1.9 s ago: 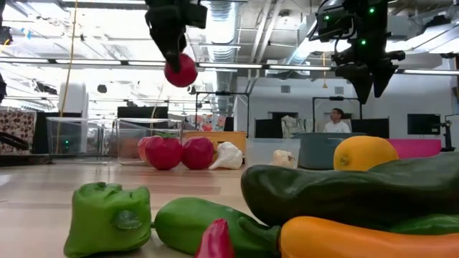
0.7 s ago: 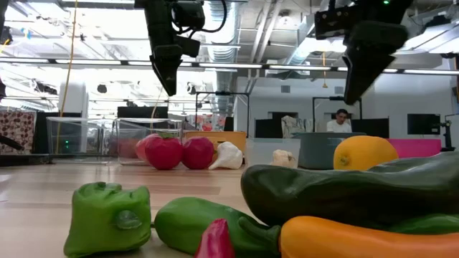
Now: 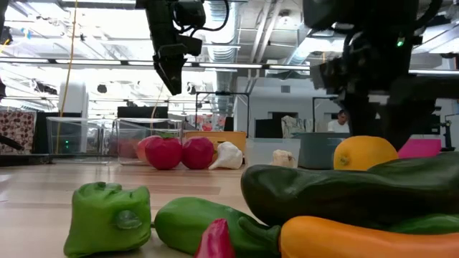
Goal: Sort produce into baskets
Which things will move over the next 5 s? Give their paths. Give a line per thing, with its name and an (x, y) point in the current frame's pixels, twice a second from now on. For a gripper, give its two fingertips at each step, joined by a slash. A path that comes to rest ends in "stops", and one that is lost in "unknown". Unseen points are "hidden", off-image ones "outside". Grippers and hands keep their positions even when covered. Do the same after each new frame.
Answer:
green oval fruit: hidden (349, 158) (340, 133) (330, 108) hidden hidden hidden hidden hidden hidden hidden
robot's left gripper: (174, 95)/(178, 94) (174, 95)/(178, 94) (174, 95)/(178, 94) (176, 95)/(178, 93) (176, 95)/(179, 93) (175, 89)/(179, 85) (150, 63)/(162, 57) (140, 77)/(164, 72) (149, 112)/(176, 108) (151, 133)/(178, 129) (152, 144)/(179, 140)
robot's right gripper: (385, 164)/(358, 152) (370, 167)/(350, 158) (359, 141)/(345, 135) (336, 110)/(335, 104) (338, 115)/(340, 109) (338, 117)/(342, 109) (338, 117)/(342, 109) (340, 112)/(346, 104) (336, 86)/(344, 83) (329, 74)/(336, 74) (310, 58)/(318, 62)

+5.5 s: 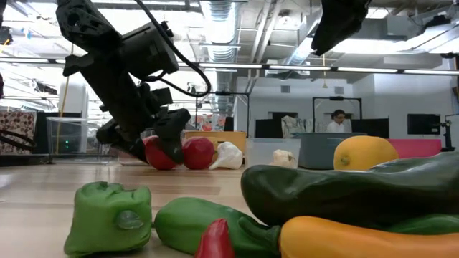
red tomato: (164, 153) (165, 140) (165, 116) (165, 74) (149, 111) (136, 135) stops
robot's left gripper: (153, 162)/(181, 162) (159, 162)/(180, 161) (166, 111)/(185, 96) (164, 86)/(178, 77) (157, 103)/(173, 101) stops
robot's right gripper: (310, 50)/(315, 56) (311, 49)/(316, 56) (313, 49)/(317, 57) (313, 48)/(316, 57) (326, 34)/(326, 51) (385, 38)/(382, 55) (404, 32)/(398, 52) (407, 25)/(399, 54) (435, 41)/(415, 64) outside outside

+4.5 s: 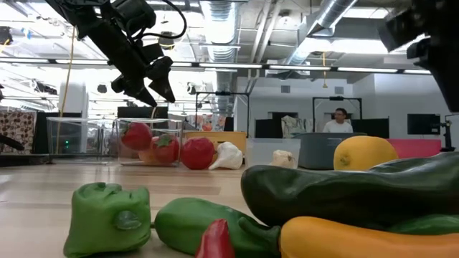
dark purple round fruit: hidden hidden hidden hidden hidden hidden hidden hidden (456, 149) (346, 118) (287, 105)
robot's left gripper: (157, 105)/(173, 102) (157, 105)/(173, 102) (157, 106)/(173, 102) (157, 106)/(173, 102) (157, 106)/(173, 102) (157, 106)/(173, 102) (157, 106)/(173, 102) (157, 106)/(173, 102) (158, 106)/(174, 102) (177, 96)/(189, 85) (192, 73)/(199, 59)
robot's right gripper: outside outside outside/(456, 119) outside/(455, 119) outside/(457, 113) outside outside outside outside (336, 115)/(338, 118) (256, 99)/(271, 102)

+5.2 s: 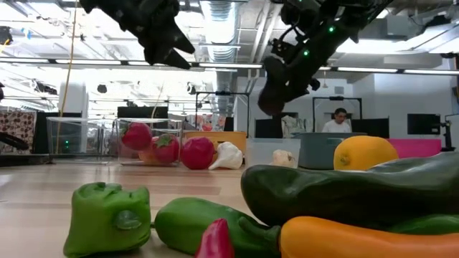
dark purple round fruit: (271, 102) (275, 108) (275, 110) (274, 126) (273, 150) stops
dark purple round fruit: hidden hidden hidden hidden hidden hidden hidden hidden (36, 127) (174, 91) (257, 81)
robot's left gripper: (190, 67)/(193, 53) (163, 68)/(156, 45) (113, 66)/(93, 28) (72, 73)/(29, 26) (61, 73)/(12, 22) (18, 63)/outside outside outside (82, 134)/(38, 126) (243, 86)/(247, 81) (263, 74)/(273, 67)
robot's right gripper: (259, 103)/(275, 105) (263, 112)/(280, 113) (263, 111)/(280, 112) (262, 112)/(279, 114) (262, 112)/(280, 114) (262, 112)/(280, 114) (262, 112)/(280, 114) (260, 106)/(278, 109) (259, 52)/(272, 66) (291, 23)/(292, 47) (307, 15)/(301, 45)

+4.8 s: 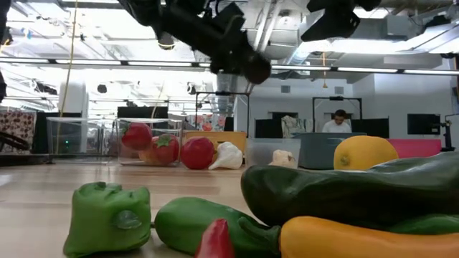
dark purple round fruit: (256, 70) (258, 99) (260, 128) (261, 152) stops
yellow lemon: (366, 158) (366, 158) (366, 158) (366, 158) (365, 158) (364, 158) (365, 142) (369, 102) (374, 90) (385, 126) hidden
robot's left gripper: (259, 74)/(267, 67) (260, 95)/(271, 92) (266, 100)/(281, 98) (256, 73)/(267, 70) (218, 28)/(223, 14) (201, 9)/outside (192, 7)/outside (187, 27)/(175, 6) stops
robot's right gripper: (307, 11)/(301, 41) (310, 20)/(301, 50) (317, 25)/(307, 60) (350, 33)/(326, 72) (384, 78)/(339, 101) (383, 176)/(343, 167) (359, 124)/(338, 125) (356, 93)/(357, 87) (368, 100)/(375, 92) (371, 106)/(382, 95) (368, 102)/(376, 94)

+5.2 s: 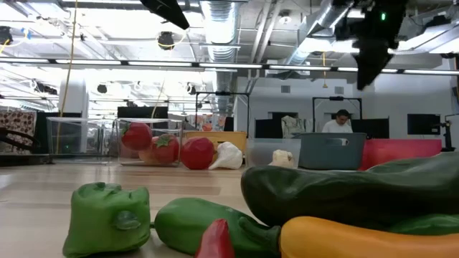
robot's left gripper: (187, 27)/(175, 7) (186, 27)/(176, 6) (186, 28)/(177, 6) (186, 28)/(177, 5) (186, 28)/(177, 5) (186, 28)/(177, 5) (186, 28)/(177, 5) (196, 17)/outside outside outside outside
robot's right gripper: (359, 90)/(366, 84) (348, 32)/(346, 57) (456, 48)/(405, 87) outside outside outside outside (384, 77)/(383, 78) outside outside outside

